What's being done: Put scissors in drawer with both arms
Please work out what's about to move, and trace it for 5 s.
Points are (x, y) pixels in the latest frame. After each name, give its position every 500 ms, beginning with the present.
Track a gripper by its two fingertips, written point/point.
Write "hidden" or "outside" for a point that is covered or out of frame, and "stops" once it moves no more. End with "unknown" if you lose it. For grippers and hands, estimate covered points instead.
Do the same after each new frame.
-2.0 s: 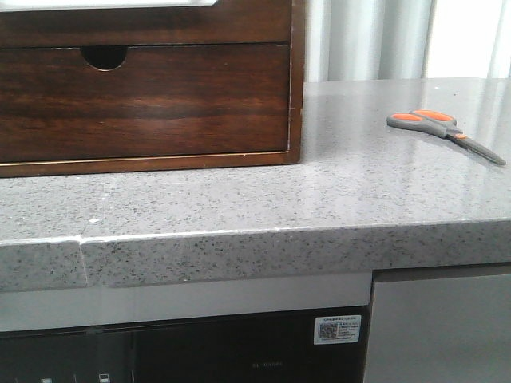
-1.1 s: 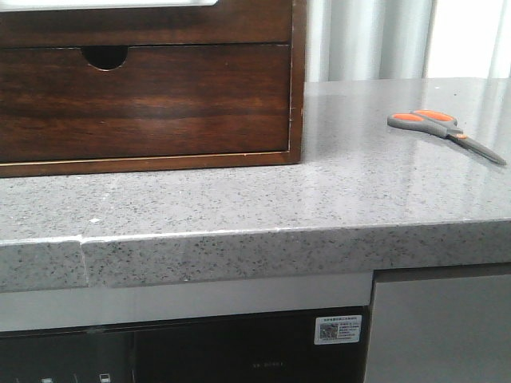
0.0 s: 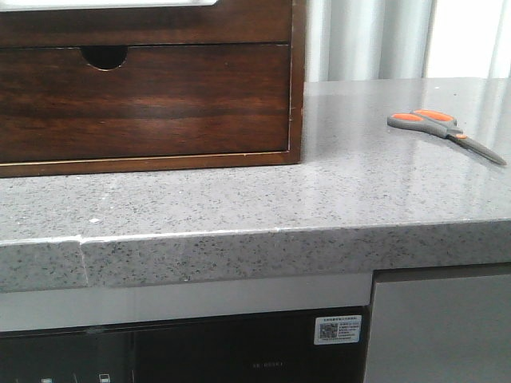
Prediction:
left gripper: outside outside outside outside outside outside outside (40, 17)/(31, 0) (47, 18)/(39, 0) (39, 4)/(34, 0) outside

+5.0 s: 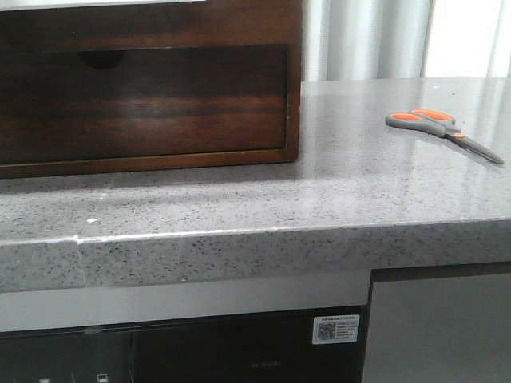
wooden drawer with white handle: (145, 22) (148, 30) stops
right gripper: outside outside outside outside outside (489, 57)/(497, 72) (451, 100)/(481, 103) (433, 134)/(472, 130) (443, 139)/(471, 136) outside outside

